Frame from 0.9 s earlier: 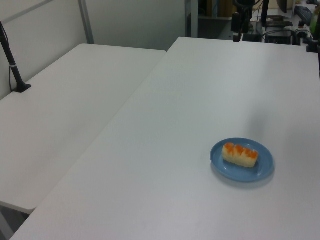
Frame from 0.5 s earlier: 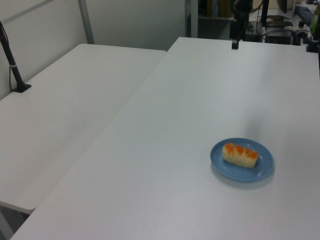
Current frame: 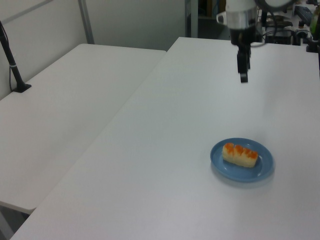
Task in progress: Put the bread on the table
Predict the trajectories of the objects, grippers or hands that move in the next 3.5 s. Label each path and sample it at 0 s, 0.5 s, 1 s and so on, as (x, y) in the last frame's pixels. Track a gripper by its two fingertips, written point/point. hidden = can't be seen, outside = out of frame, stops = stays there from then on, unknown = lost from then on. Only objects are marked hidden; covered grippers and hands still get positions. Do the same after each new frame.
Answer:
bread loaf: (240, 155) (240, 155) (240, 155) (240, 147) (242, 108) (253, 77) (262, 78) (264, 79)
gripper: (247, 68)/(244, 80) (252, 110)/(247, 126) (248, 141)/(241, 158) (242, 153)/(239, 161) (244, 113)/(244, 117) (257, 75)/(257, 77) (265, 77)/(264, 80) (268, 73)/(265, 82)

